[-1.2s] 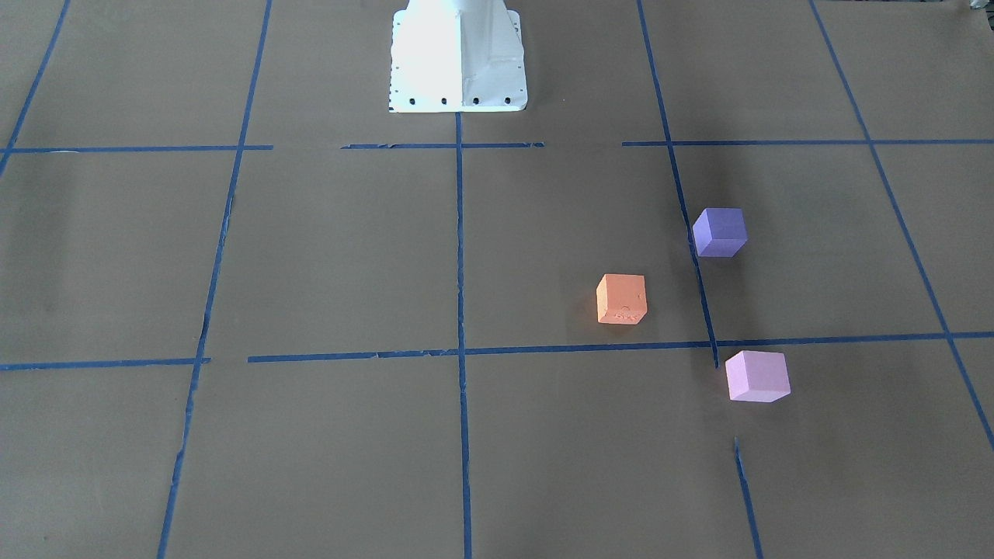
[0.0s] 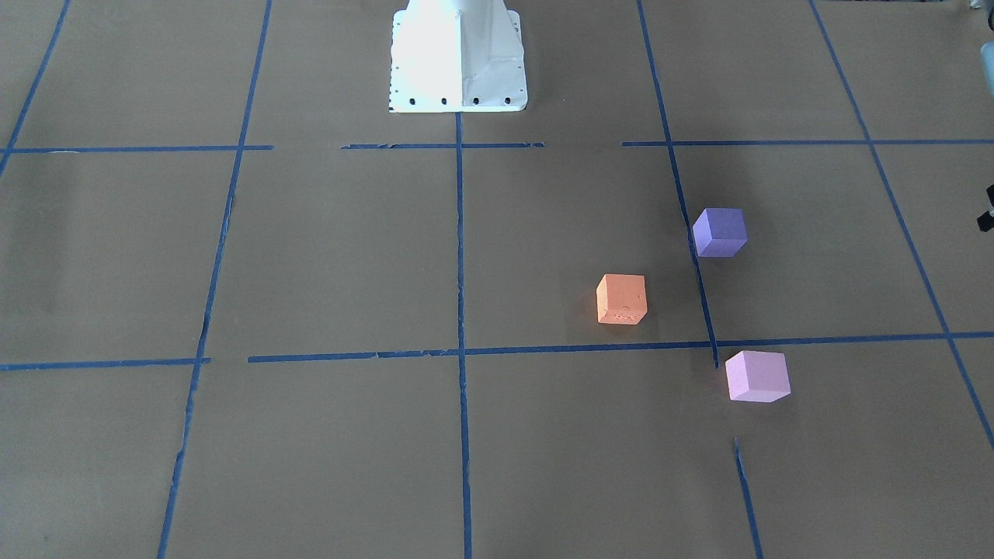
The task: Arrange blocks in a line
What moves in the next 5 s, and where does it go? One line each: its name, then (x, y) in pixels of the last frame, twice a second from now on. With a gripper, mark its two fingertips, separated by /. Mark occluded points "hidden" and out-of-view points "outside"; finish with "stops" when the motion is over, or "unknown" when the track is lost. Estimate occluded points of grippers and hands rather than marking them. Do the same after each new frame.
orange block: (621, 298) (621, 298) (621, 298) (621, 299) (621, 300) (624, 301) (667, 302) (712, 302) (745, 303) stops
robot's left gripper: outside/(986, 228) (853, 293)/(790, 279) (695, 305)/(636, 298) (664, 297)/(609, 292) (655, 301)/(602, 300) (643, 300)/(600, 299) (673, 306)/(639, 306) (754, 302)/(721, 303) (758, 301)/(725, 303) (771, 299)/(720, 301) (846, 308)/(789, 311)

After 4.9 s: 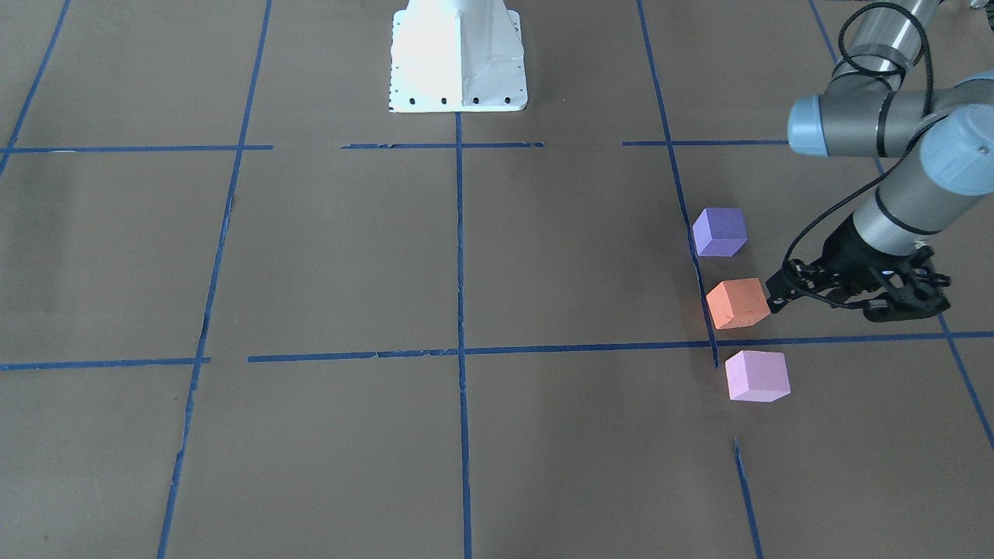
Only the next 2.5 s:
robot's left gripper: (828, 306)/(772, 310) outside/(936, 289) outside outside stops

